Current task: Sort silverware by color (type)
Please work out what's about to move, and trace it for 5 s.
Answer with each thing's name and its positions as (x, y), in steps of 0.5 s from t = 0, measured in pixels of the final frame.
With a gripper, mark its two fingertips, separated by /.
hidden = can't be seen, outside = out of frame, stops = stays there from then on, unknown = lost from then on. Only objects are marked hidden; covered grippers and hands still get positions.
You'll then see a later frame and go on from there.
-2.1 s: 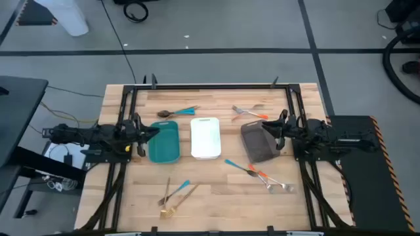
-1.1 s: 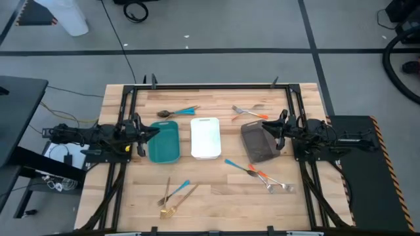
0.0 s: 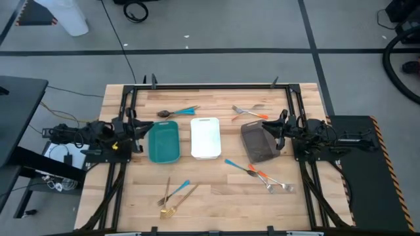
robot's left gripper: (153, 122)/(154, 124) (155, 124)/(155, 126) (149, 116)/(149, 118) (154, 108)/(155, 110) (163, 107)/(164, 109) (165, 109)/(166, 111) (166, 110)/(169, 114) (170, 111)/(172, 115) stops
robot's right gripper: (262, 125)/(262, 122) (267, 116)/(267, 114) (269, 111)/(269, 109) (259, 113)/(260, 112) (253, 110)/(254, 108) (245, 108)/(247, 106) (242, 107)/(244, 104) (233, 121)/(236, 116) (232, 141)/(233, 136) (238, 161)/(240, 156) (242, 170)/(243, 166)

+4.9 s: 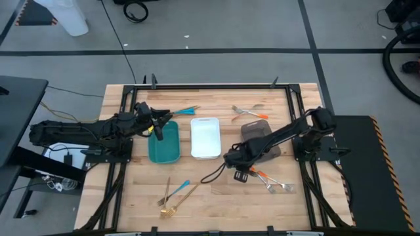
blue-handled fork: (241, 168) (241, 168) (241, 168) (241, 168) (241, 163) (243, 154) hidden hidden (237, 139) (216, 138) (204, 137)
robot's right gripper: (241, 169)/(243, 165) (244, 171)/(245, 168) (243, 171)/(244, 170) (243, 169)/(243, 168) (243, 165)/(243, 164) (246, 155)/(246, 154) (256, 144)/(256, 143) (262, 139)/(262, 139) (240, 141)/(240, 141) (217, 140)/(217, 140) (204, 139)/(205, 139)

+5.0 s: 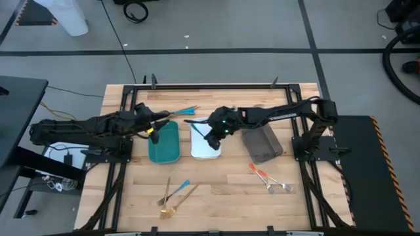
robot's left gripper: (167, 115)/(170, 120) (166, 116)/(169, 121) (166, 116)/(169, 121) (168, 123)/(170, 128) (174, 145)/(174, 151) (175, 169)/(175, 174) (179, 181)/(180, 186) (180, 194)/(183, 198) (178, 201)/(182, 205) (176, 204)/(179, 207) (176, 204)/(179, 208)
robot's right gripper: (204, 139)/(205, 139) (205, 139)/(205, 139) (208, 138)/(209, 137) (205, 137)/(208, 134) (204, 144)/(206, 138) (207, 161)/(207, 154) (212, 165)/(213, 158) (217, 170)/(218, 164) (219, 172)/(219, 165) stops

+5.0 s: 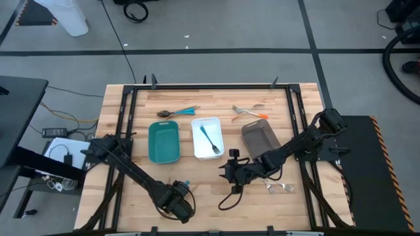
gold fork: (180, 203) (182, 199) (182, 193) (196, 175) (207, 162) (212, 158) (217, 154) (223, 149) (229, 144) (243, 138) hidden
robot's left gripper: (176, 204)/(179, 208) (175, 203)/(176, 204) (176, 198)/(177, 198) (193, 179)/(194, 179) (209, 160)/(209, 161) (219, 153)/(219, 153) (220, 152)/(221, 153) (220, 153)/(222, 155) (213, 149)/(218, 156) (208, 142)/(211, 150) (221, 162)/(220, 170)
robot's right gripper: (220, 175)/(219, 168) (219, 176)/(219, 169) (220, 177)/(219, 170) (218, 169)/(218, 162) (216, 160)/(218, 153) (216, 155)/(218, 148) (216, 152)/(217, 150) (217, 151)/(217, 150) (222, 144)/(222, 143) (238, 137)/(239, 136) (256, 140)/(256, 139)

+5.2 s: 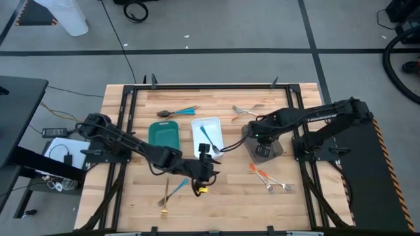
gold fork: hidden (260, 135) (260, 139) (262, 143) stops
robot's left gripper: (221, 164)/(220, 172) (210, 159)/(210, 168) (196, 149)/(196, 157) (192, 146)/(192, 154) (192, 145)/(192, 154) (186, 140)/(187, 148) (181, 146)/(182, 154) (175, 159)/(175, 167) (175, 140)/(177, 148) (176, 123)/(179, 129) (181, 111)/(183, 117)
robot's right gripper: (260, 142)/(261, 141) (264, 143)/(264, 142) (264, 143)/(265, 142) (265, 146)/(266, 145) (267, 145)/(269, 140) (264, 138)/(266, 134) (243, 122)/(245, 117) (235, 112)/(237, 108) (231, 114)/(232, 110) (218, 120)/(219, 116) (215, 130)/(217, 125)

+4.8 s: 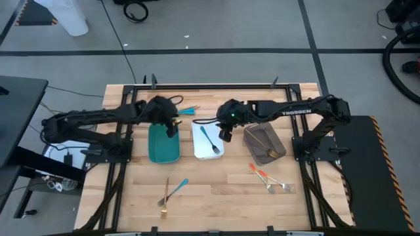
blue-handled utensil with dark head: (176, 113) (176, 113) (176, 113) (176, 113) (175, 114) (175, 114) (174, 115) (174, 116) (175, 120) (176, 124) (177, 126)
robot's left gripper: (179, 116)/(182, 121) (181, 109)/(183, 115) (182, 108)/(184, 114) (182, 111)/(184, 116) (181, 111)/(181, 115) (181, 113)/(181, 114) (180, 111)/(180, 111) (181, 112)/(181, 113) (185, 105)/(185, 106) (189, 104)/(189, 104) (196, 106)/(196, 107)
robot's right gripper: (216, 126)/(217, 121) (212, 136)/(214, 132) (214, 146)/(215, 141) stops

